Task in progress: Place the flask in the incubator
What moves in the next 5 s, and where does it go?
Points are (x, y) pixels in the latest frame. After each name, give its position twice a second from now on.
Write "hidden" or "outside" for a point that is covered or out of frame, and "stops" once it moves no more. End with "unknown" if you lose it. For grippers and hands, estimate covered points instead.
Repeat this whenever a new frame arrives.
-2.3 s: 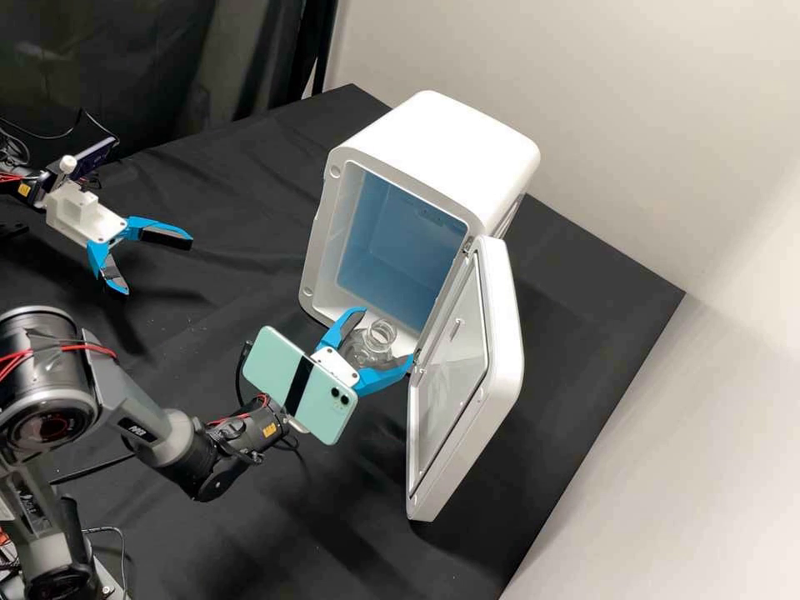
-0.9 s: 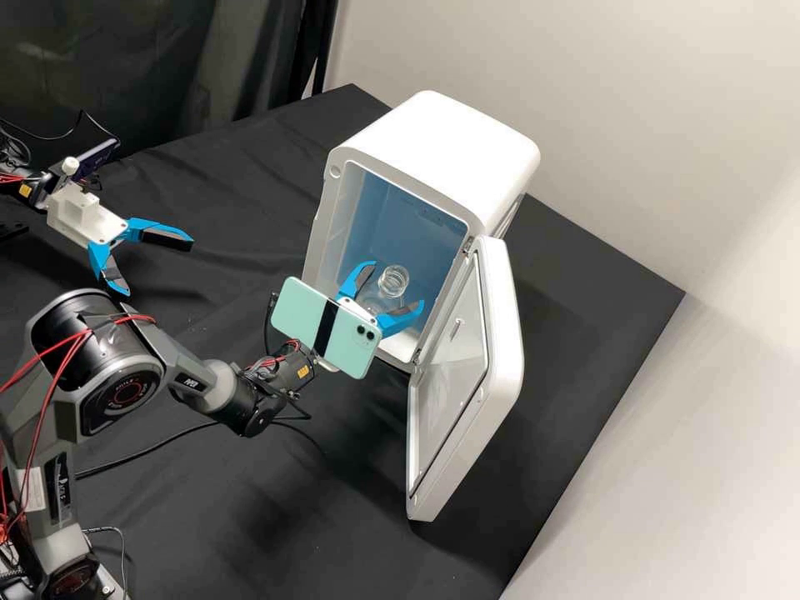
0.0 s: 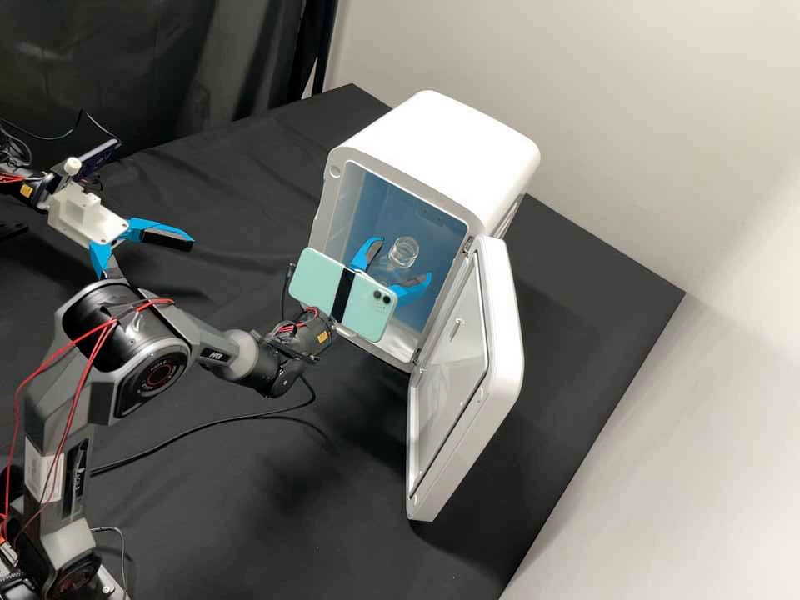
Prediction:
clear glass flask: (394, 270) (405, 262) (415, 244) (415, 233) (414, 222) (407, 225) (397, 240) (395, 252) (401, 258) stops
robot's right gripper: (407, 287) (423, 278) (428, 249) (426, 235) (404, 255) (401, 273) (416, 276) (418, 275) (411, 281) (397, 296) (408, 298)

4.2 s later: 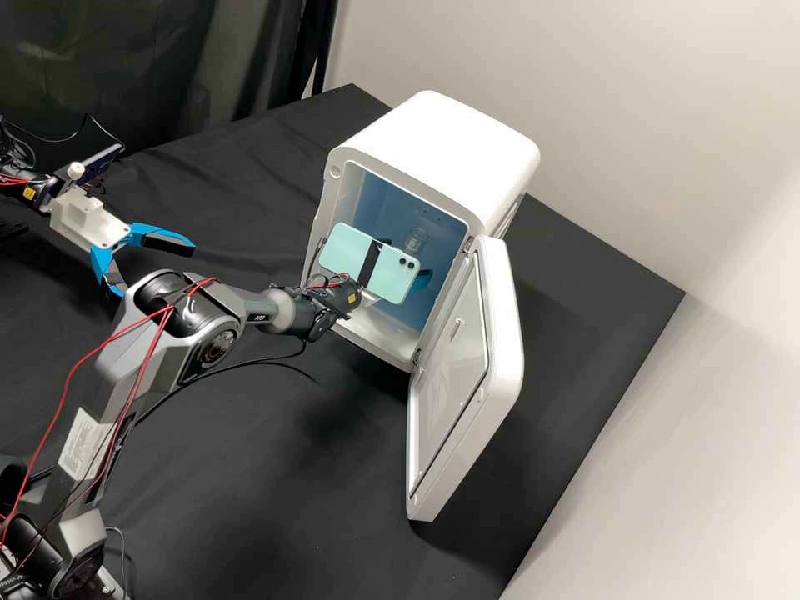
clear glass flask: (405, 259) (404, 258) (402, 258) (399, 259) (390, 265) (388, 270) (395, 271) stops
robot's right gripper: (414, 279) (419, 277) (411, 281) (398, 295) (406, 298) (410, 298) (408, 300) (405, 307) (405, 312) (403, 313) (386, 318)

